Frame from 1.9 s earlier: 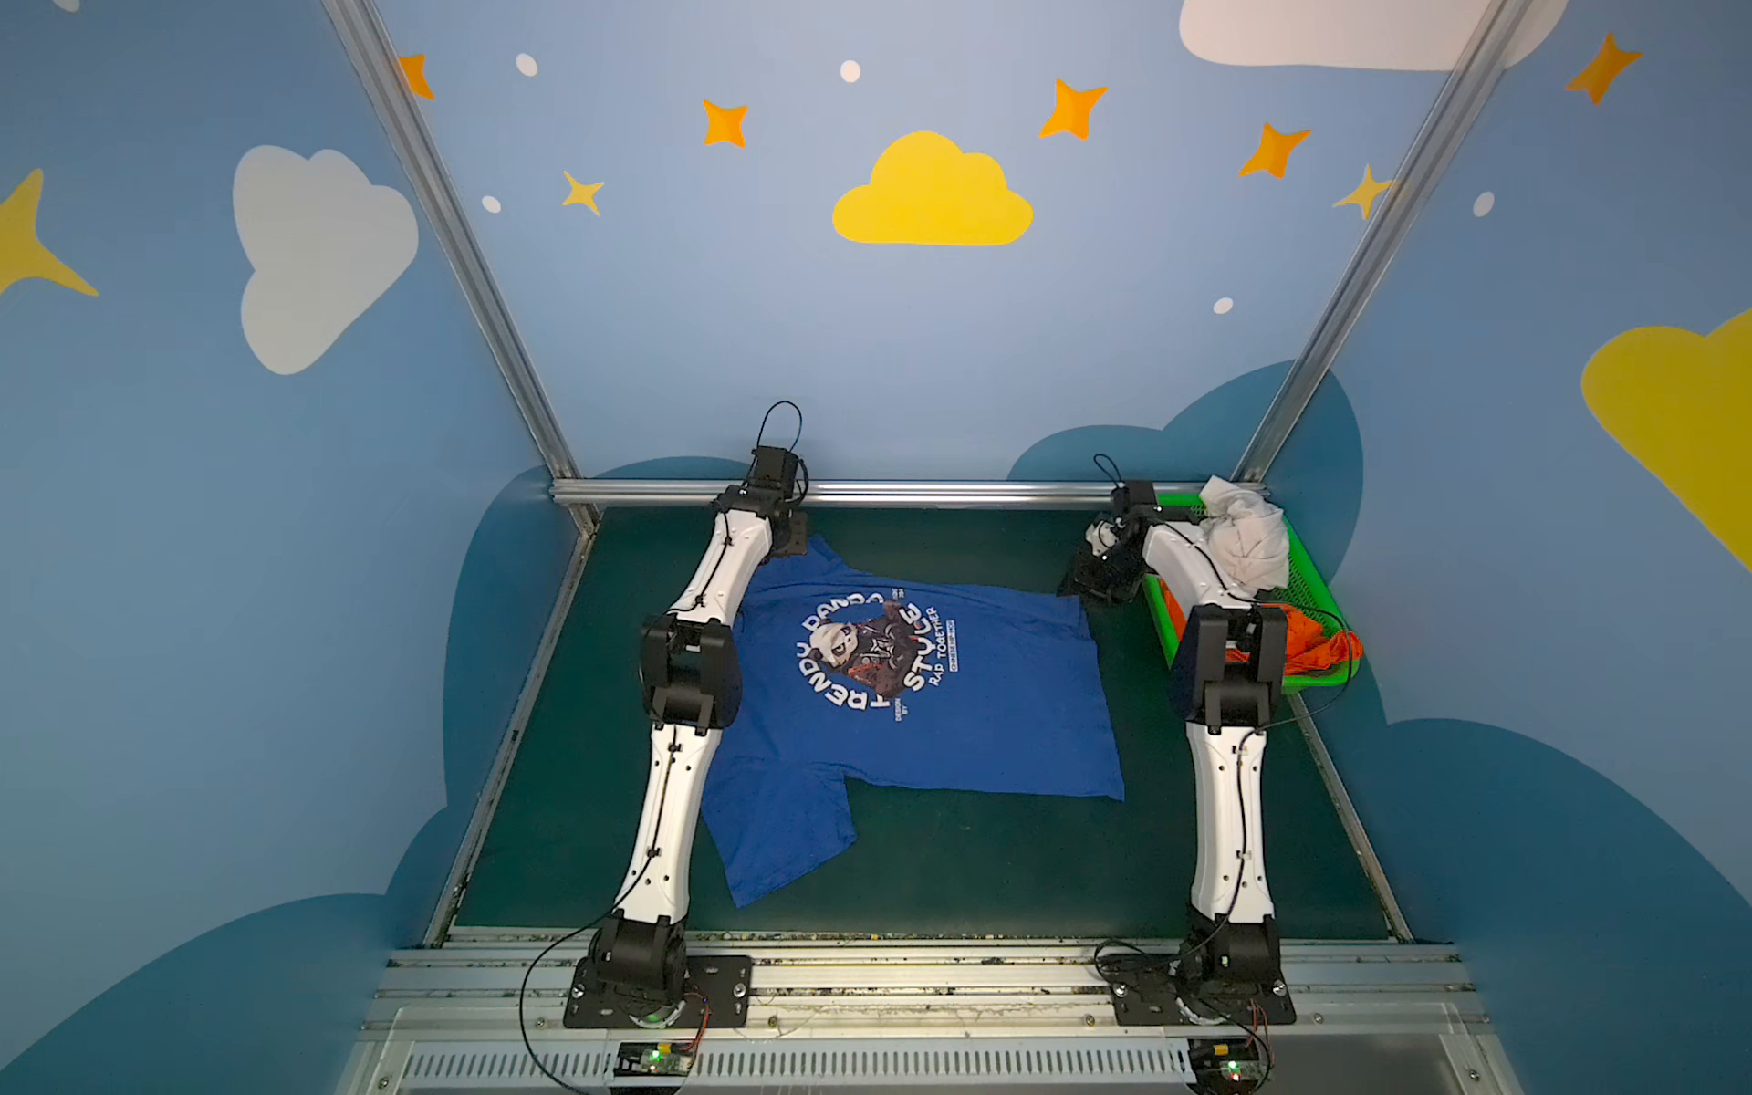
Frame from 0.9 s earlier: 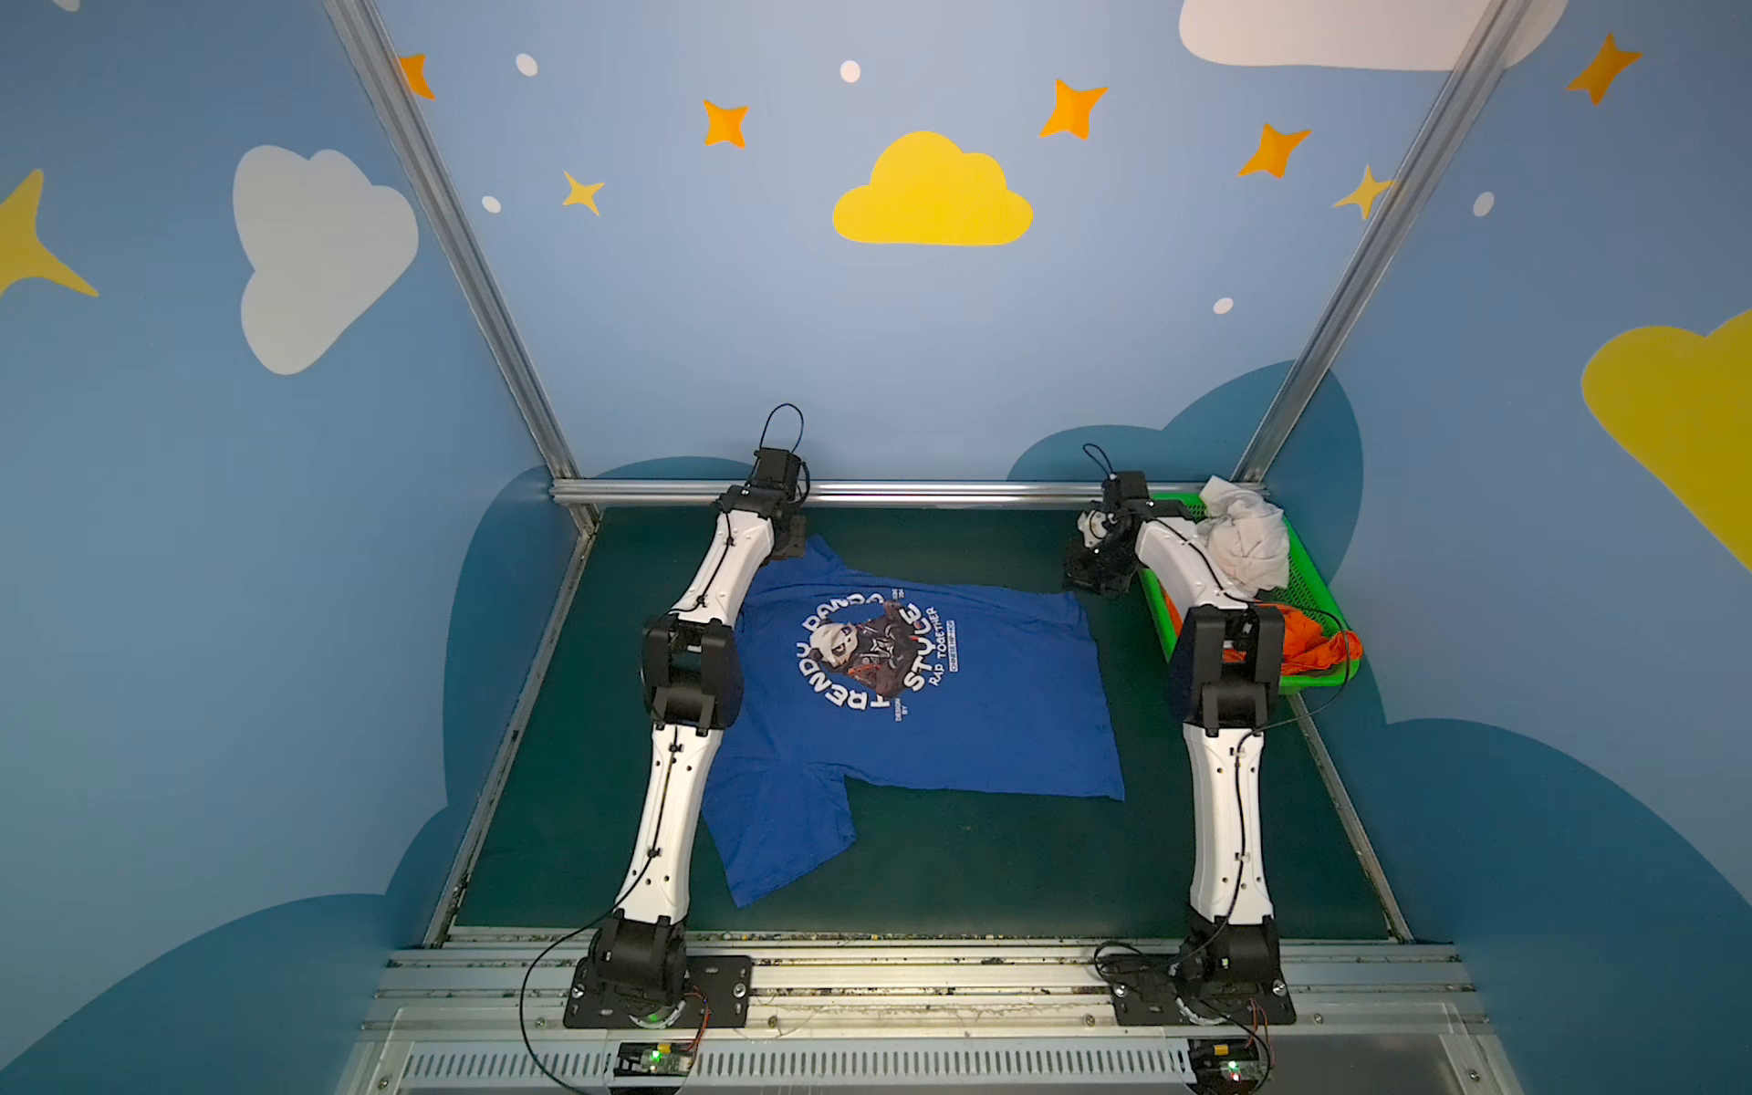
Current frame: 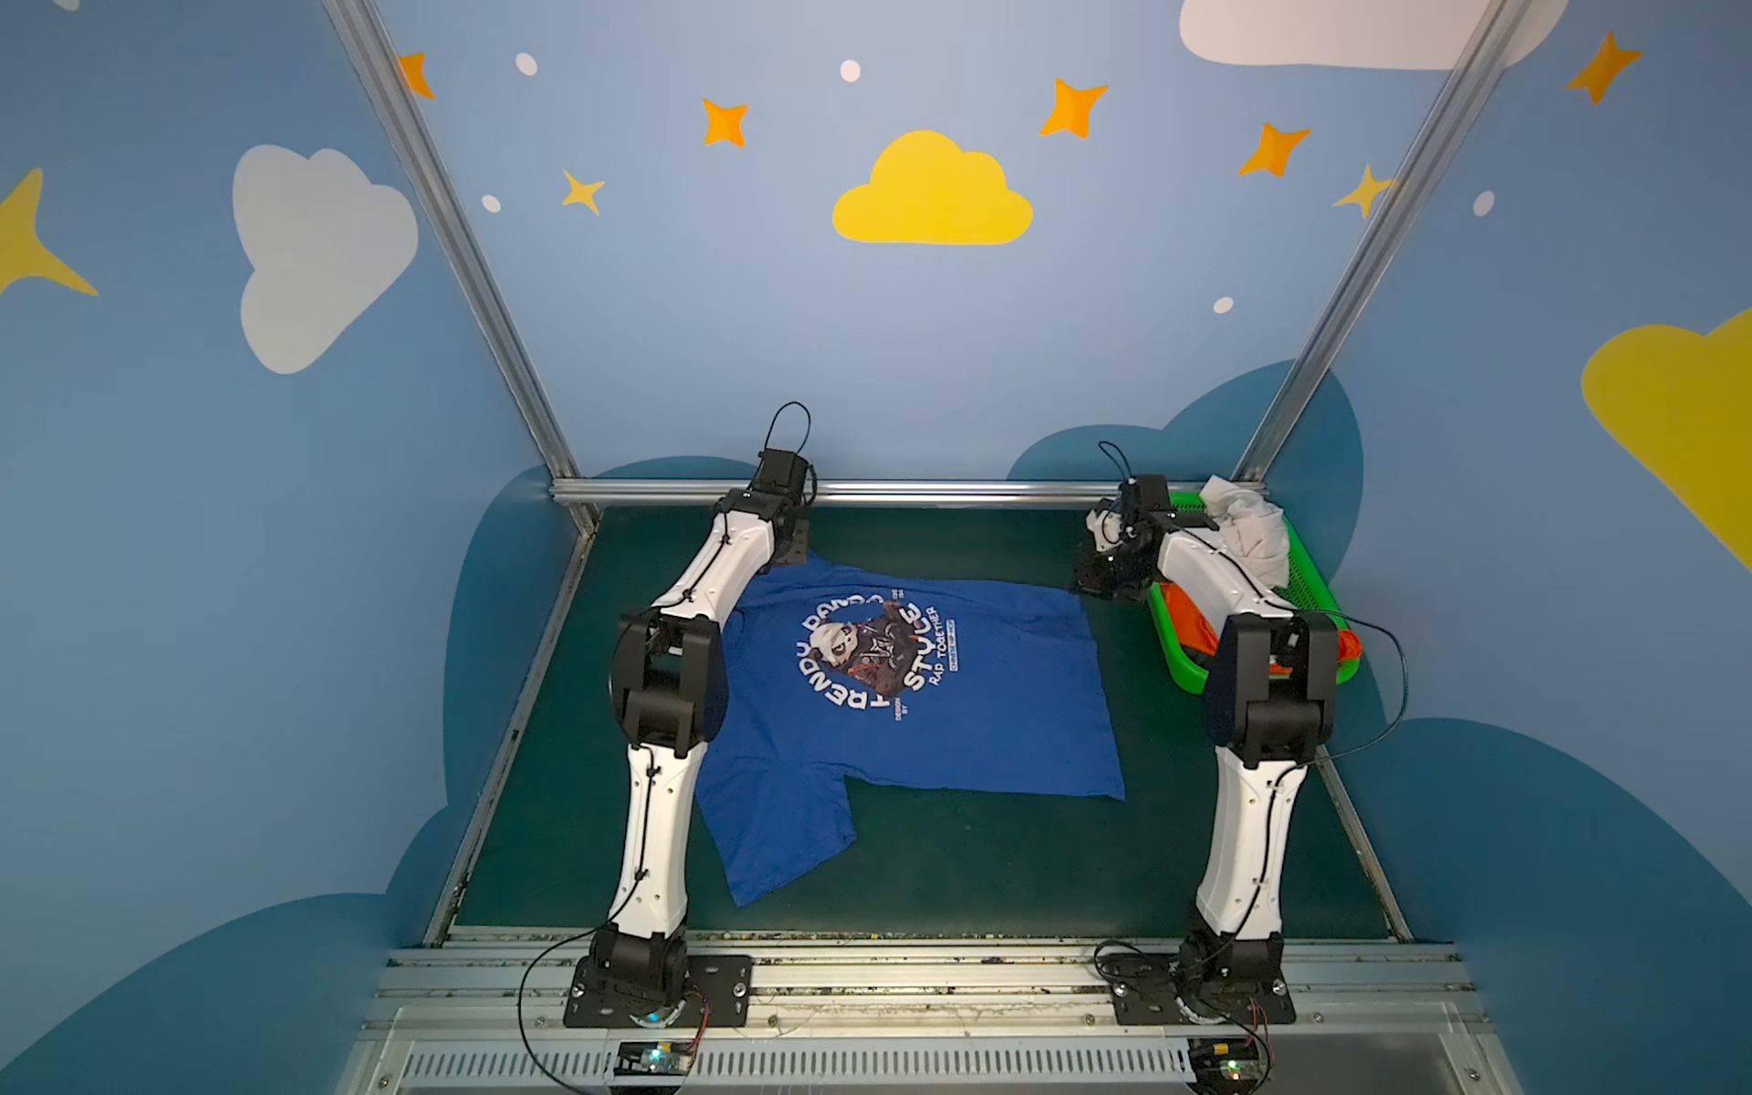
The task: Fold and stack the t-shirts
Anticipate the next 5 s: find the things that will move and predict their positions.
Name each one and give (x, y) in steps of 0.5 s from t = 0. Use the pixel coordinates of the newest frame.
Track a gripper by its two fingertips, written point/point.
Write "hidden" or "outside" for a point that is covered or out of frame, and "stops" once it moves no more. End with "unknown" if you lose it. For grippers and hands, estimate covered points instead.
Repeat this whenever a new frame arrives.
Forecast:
robot's left gripper: (772, 549)/(772, 549) (757, 563)/(758, 563) (746, 591)/(747, 591) (745, 611)/(745, 611) (728, 629)/(752, 630) (737, 556)/(778, 559) (753, 594)/(784, 601) (756, 599)/(758, 599) (761, 575)/(761, 575) (752, 623)/(755, 624) (743, 653)/(756, 653)
robot's right gripper: (1072, 587)/(1072, 587) (1081, 614)/(1081, 614) (1090, 626)/(1091, 626) (1094, 638)/(1094, 638) (1093, 647)/(1102, 648) (1082, 639)/(1105, 640) (1071, 632)/(1094, 633) (1068, 630)/(1091, 631) (1065, 632)/(1088, 633) (1061, 636)/(1083, 636) (1054, 644)/(1077, 644)

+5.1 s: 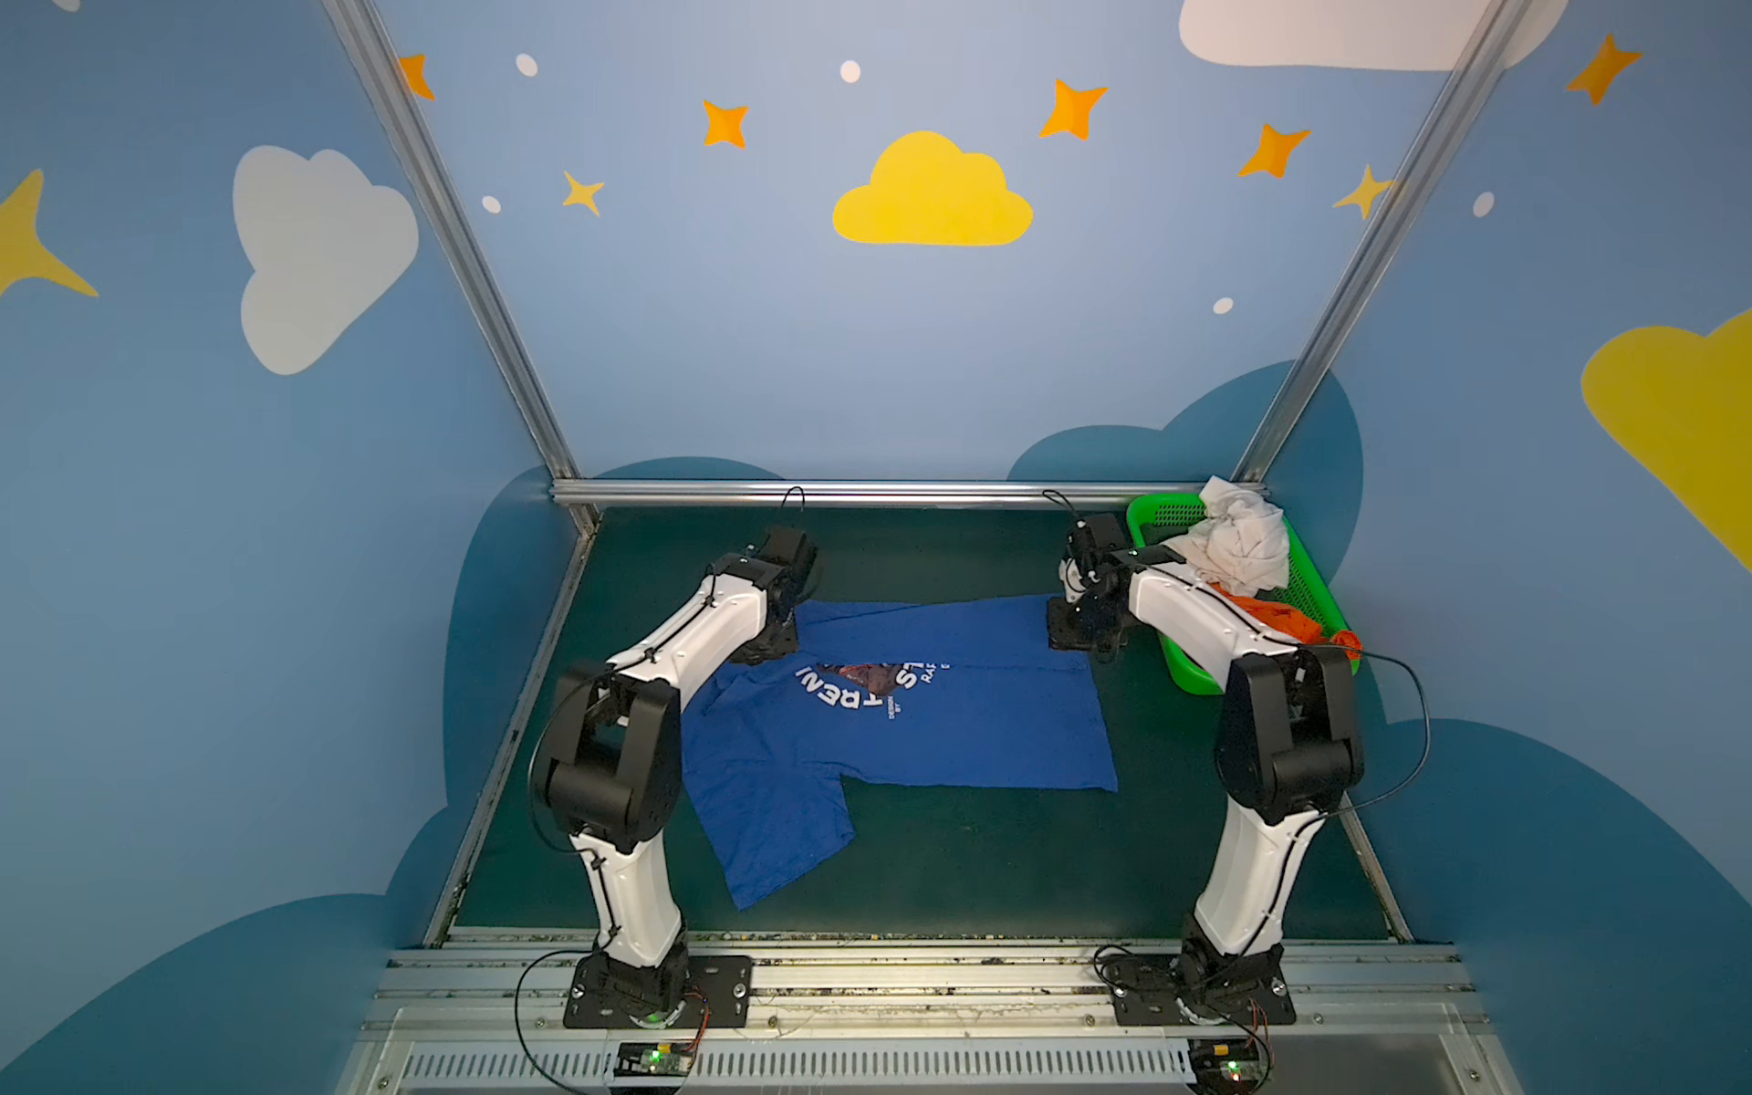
robot's left gripper: (738, 647)/(759, 647) (694, 660)/(717, 655) (698, 685)/(709, 680) (706, 679)/(708, 678) (706, 679)/(707, 678) (703, 678)/(706, 677) (697, 672)/(706, 668) (677, 619)/(708, 604) (714, 609)/(742, 593) (729, 593)/(730, 593) (713, 591)/(713, 591)
robot's right gripper: (1049, 641)/(1071, 642) (877, 603)/(894, 603) (822, 635)/(832, 641) (777, 654)/(786, 661) (779, 686)/(786, 691) (801, 710)/(807, 712) (819, 726)/(833, 727) (900, 620)/(914, 624) (964, 606)/(979, 613) (1003, 615)/(1009, 618) (1018, 621)/(1019, 621)

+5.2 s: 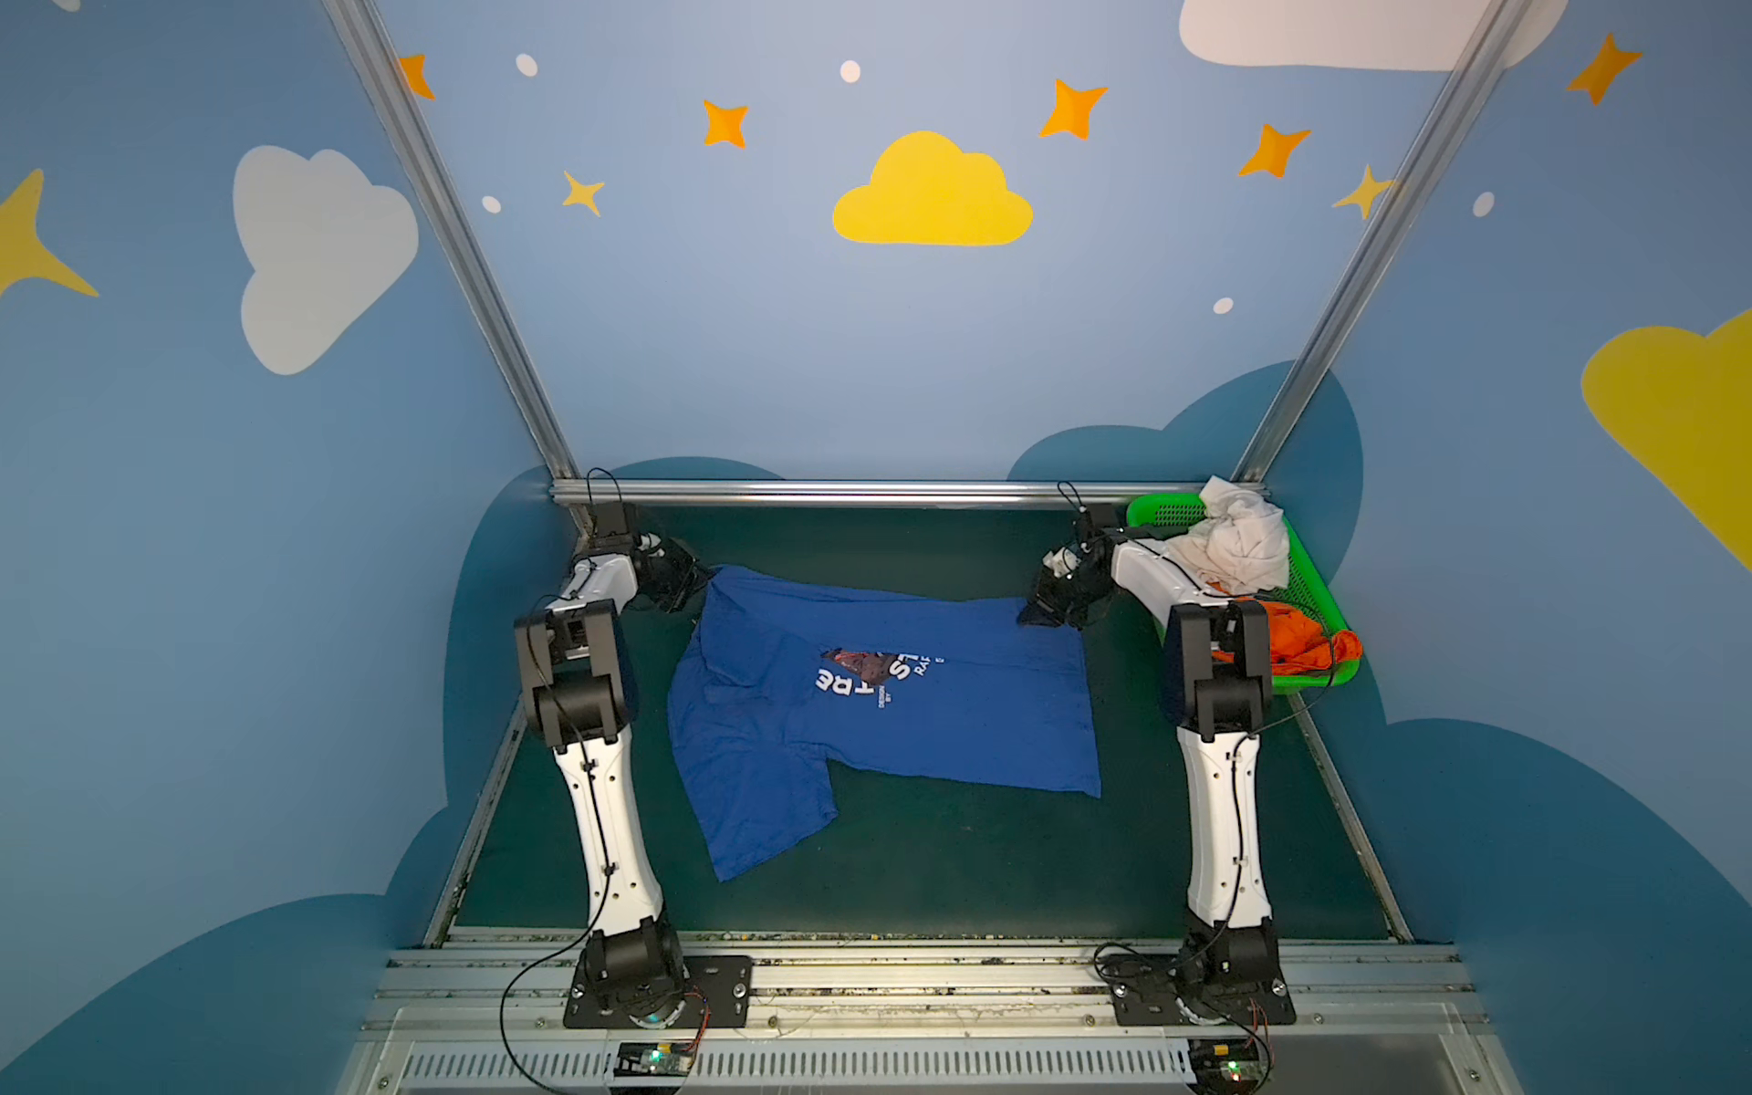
robot's left gripper: (711, 572)/(711, 572) (713, 570)/(715, 566) (693, 575)/(714, 544) (656, 588)/(686, 558) (686, 783)/(723, 758) (702, 868)/(732, 848) (697, 885)/(723, 864) (712, 866)/(730, 850) (728, 848)/(728, 848) (727, 805)/(727, 805) (718, 801)/(718, 800)
robot's right gripper: (1023, 619)/(1023, 619) (1038, 601)/(1038, 601) (1033, 585)/(1033, 585) (1022, 564)/(1031, 568) (1031, 670)/(1041, 673) (1045, 694)/(1057, 698) (1046, 692)/(1058, 696) (1045, 693)/(1057, 696) (1052, 718)/(1067, 723) (1078, 777)/(1104, 786) (1087, 769)/(1108, 778)

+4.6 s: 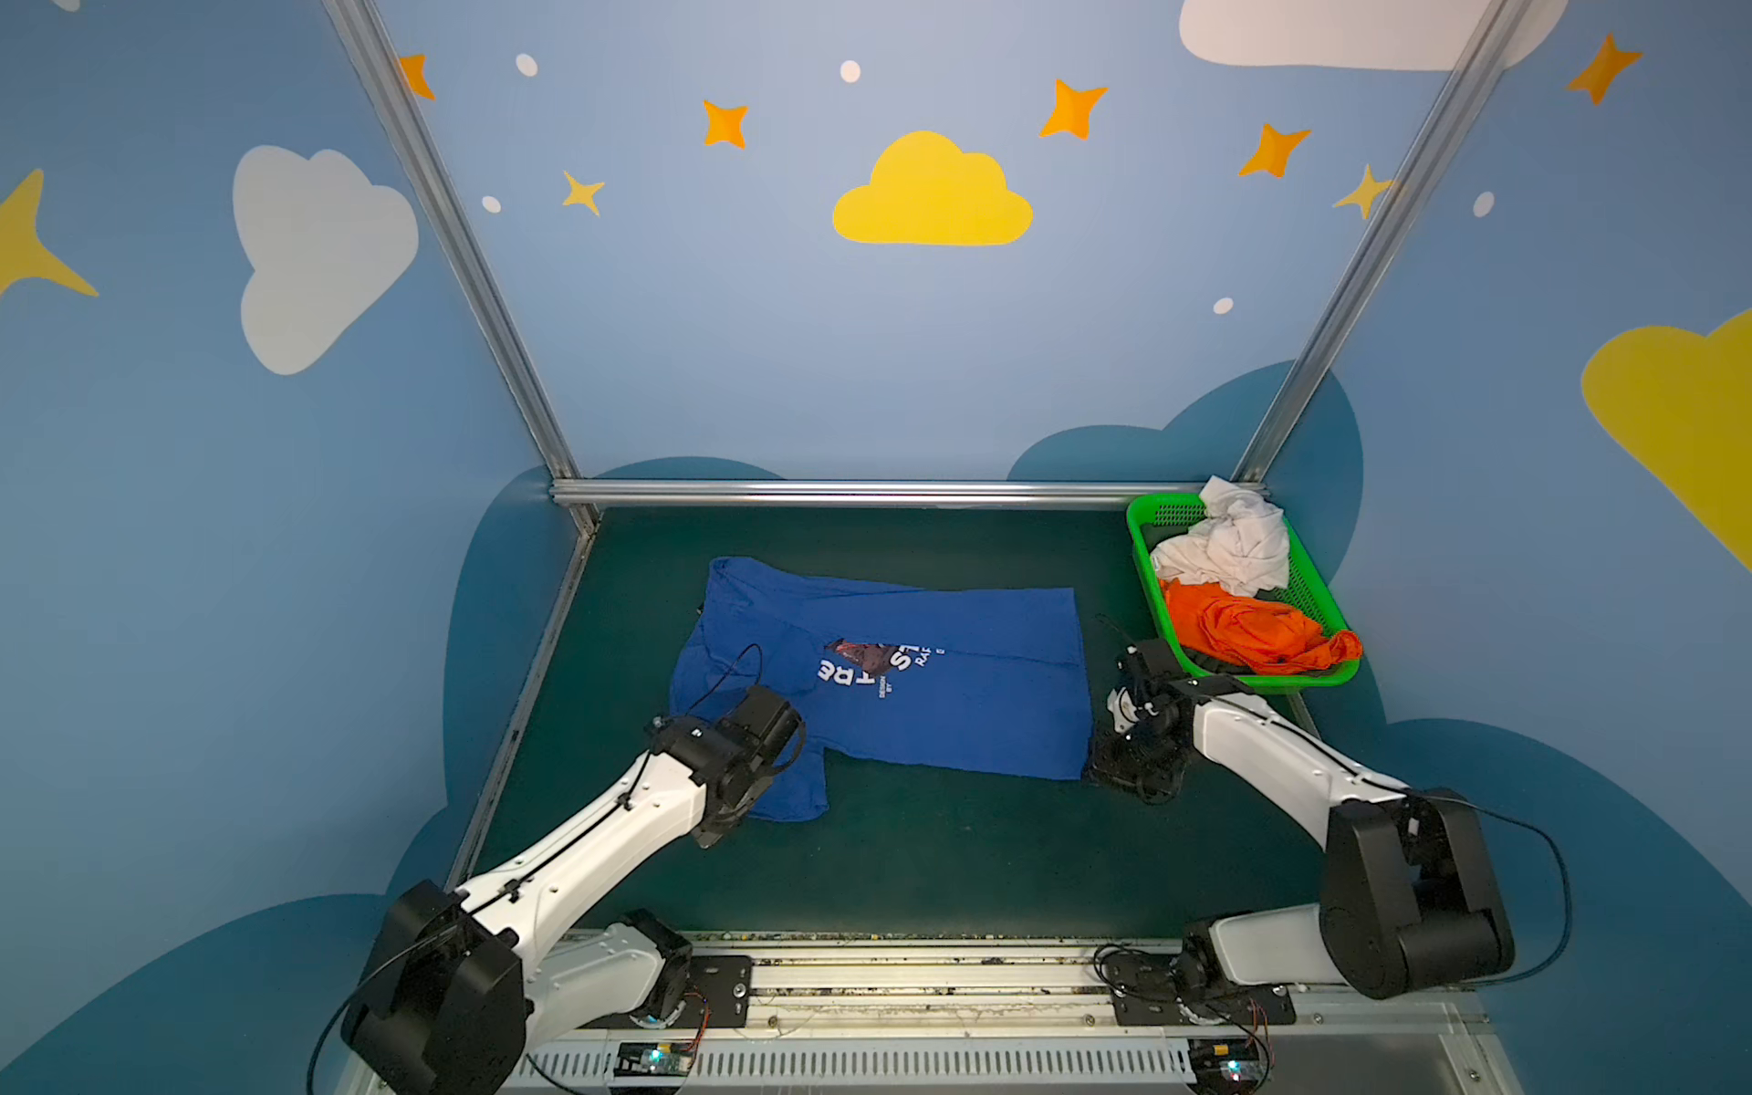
blue printed t-shirt: (860, 687) (860, 687) (860, 687) (868, 675) (875, 660) (877, 646) stops
robot's left gripper: (722, 803)/(722, 803) (717, 800)/(717, 800) (714, 795)/(715, 795) (713, 722)/(713, 722) (716, 633)/(716, 633) (715, 567)/(715, 567) (733, 564)/(733, 564) (730, 569)/(735, 567) (705, 566)/(741, 552) (732, 579)/(733, 579) (747, 658)/(747, 658)
robot's right gripper: (1085, 775)/(1108, 783) (1085, 772)/(1104, 780) (1092, 774)/(1093, 775) (1085, 744)/(1086, 744) (1086, 708)/(1087, 708) (1088, 680)/(1088, 680) (1081, 670)/(1082, 670) (1081, 658)/(1082, 658) (1074, 646)/(1097, 654) (1050, 597)/(1060, 599) (1021, 604)/(1022, 604)

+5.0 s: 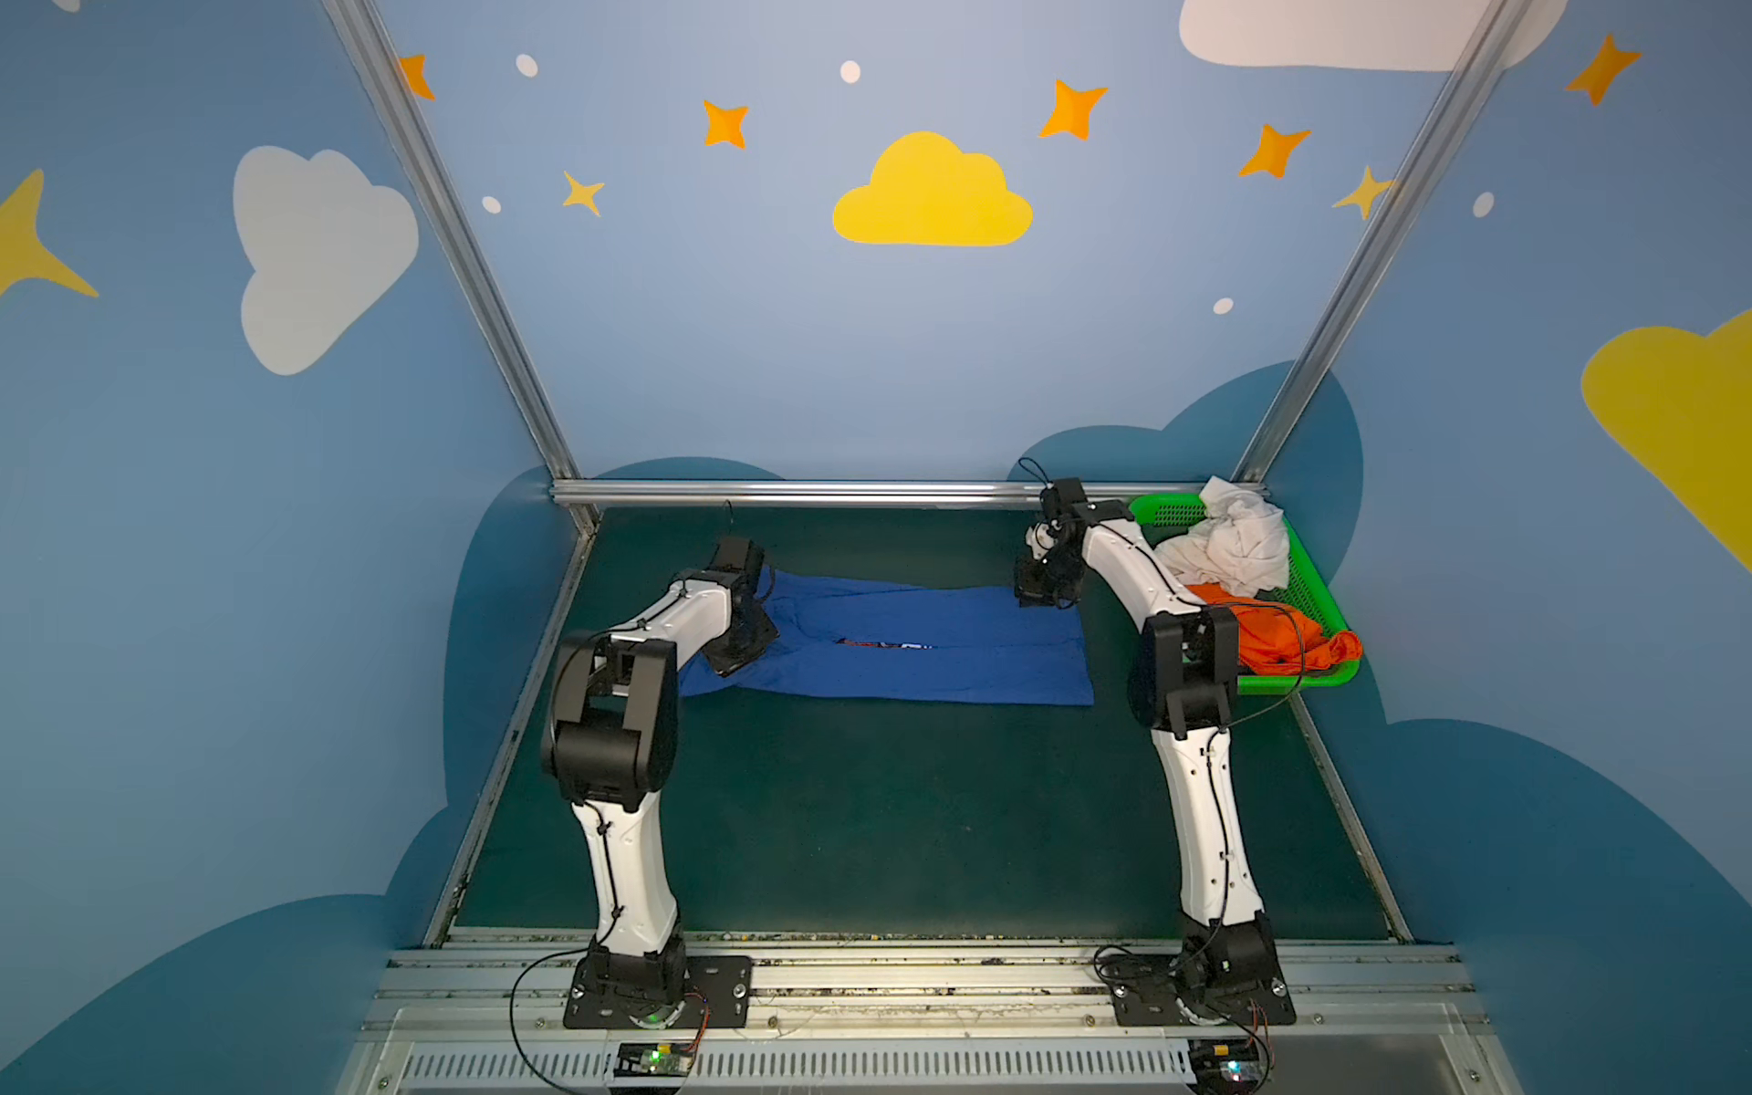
blue printed t-shirt: (879, 641) (900, 650) (922, 676) (916, 703) (908, 712) (909, 712) (909, 712) (909, 712) (908, 712) (906, 709) (904, 673)
robot's left gripper: (747, 656)/(748, 656) (748, 627)/(748, 627) (795, 587)/(795, 587) (850, 567)/(851, 567) (900, 561)/(901, 560) (882, 544)/(902, 532) (810, 645)/(844, 634) (793, 847)/(846, 838) (824, 891)/(855, 885) (839, 878)/(840, 878) (836, 790)/(836, 790)
robot's right gripper: (1021, 601)/(1022, 601) (1042, 643)/(1049, 644) (1041, 737)/(1053, 739) (963, 816)/(975, 816) (930, 837)/(944, 838) (932, 796)/(953, 797) (987, 833)/(1021, 834) (987, 871)/(1020, 873) (988, 876)/(1005, 878) (995, 874)/(996, 874) (984, 784)/(985, 784)

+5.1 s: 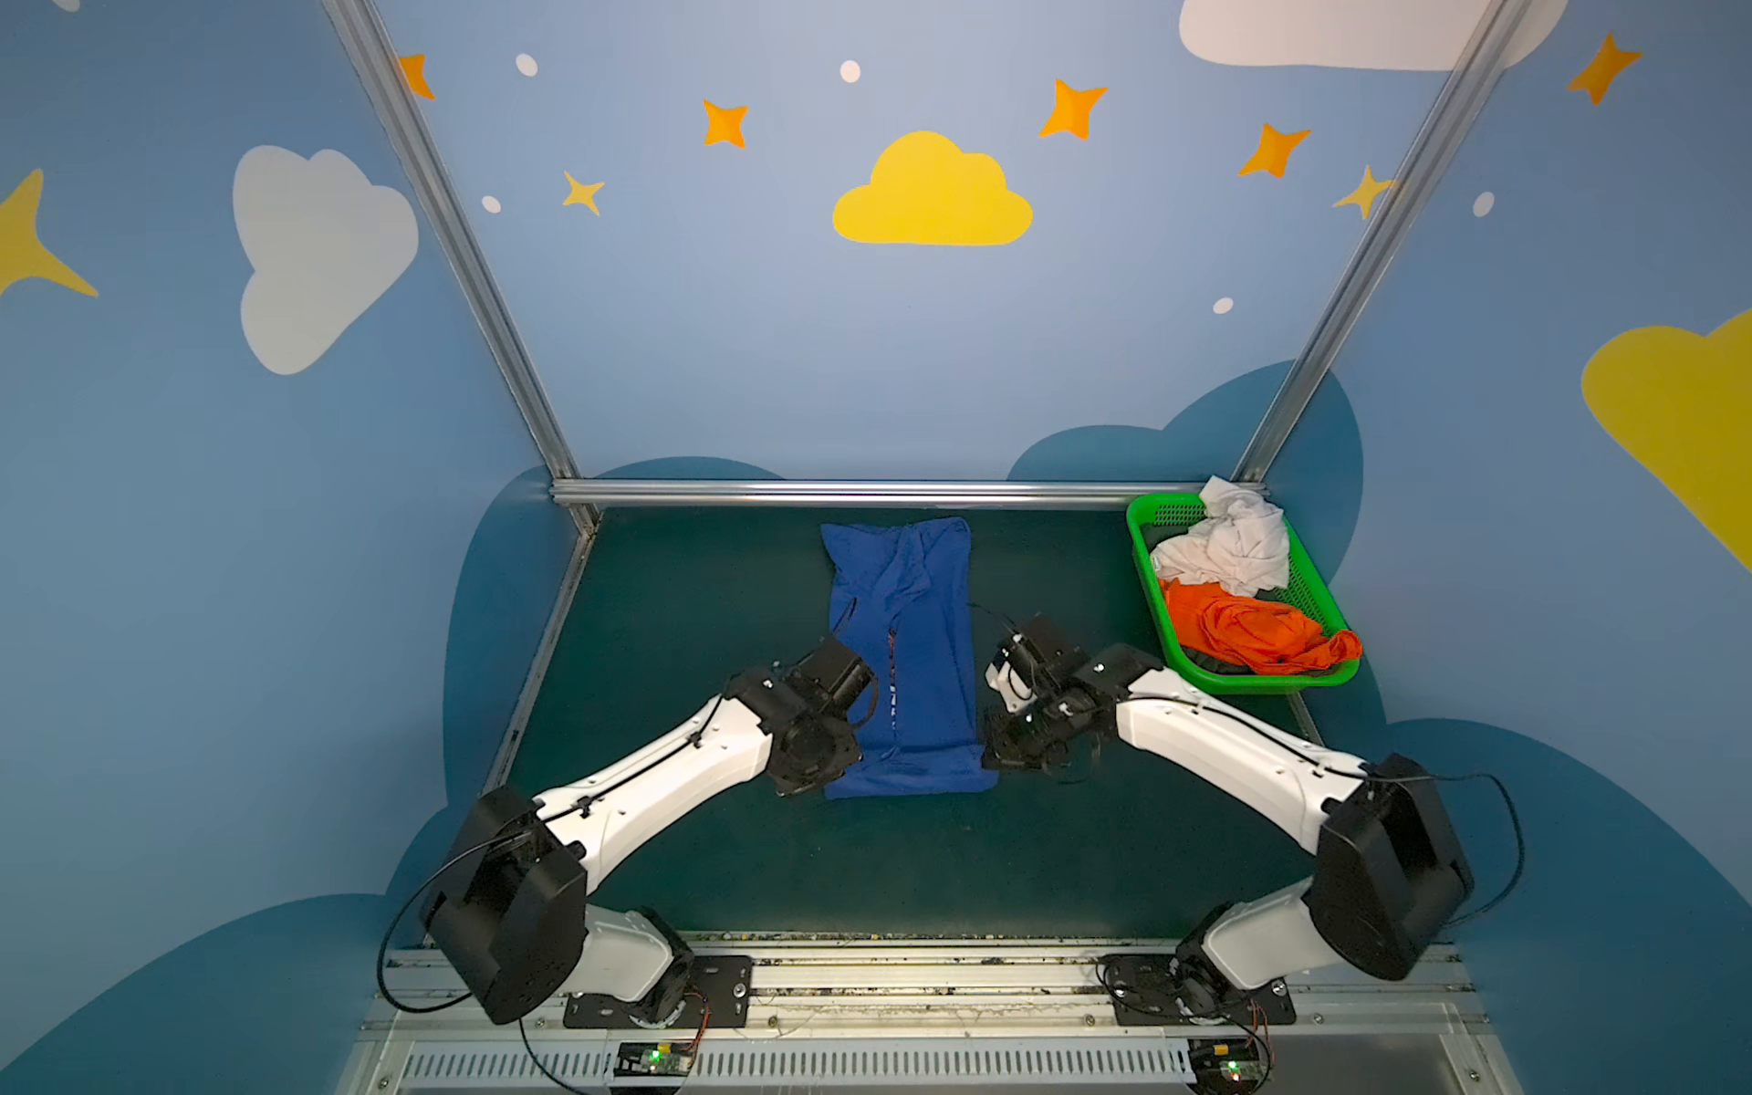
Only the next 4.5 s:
blue printed t-shirt: (903, 665) (901, 643) (901, 632) stops
robot's left gripper: (832, 764)/(832, 764) (829, 670)/(829, 670) (831, 642)/(831, 642) (832, 626)/(833, 626) (831, 634)/(838, 632) (839, 618)/(854, 610) (830, 606)/(846, 592) (799, 629)/(832, 613) (808, 733)/(852, 716) (834, 726)/(854, 717)
robot's right gripper: (983, 757)/(984, 758) (970, 677)/(971, 677) (969, 651)/(970, 651) (966, 635)/(967, 636) (963, 633)/(968, 635) (958, 617)/(968, 622) (960, 601)/(972, 612) (979, 640)/(1002, 653) (962, 718)/(989, 726) (966, 717)/(977, 721)

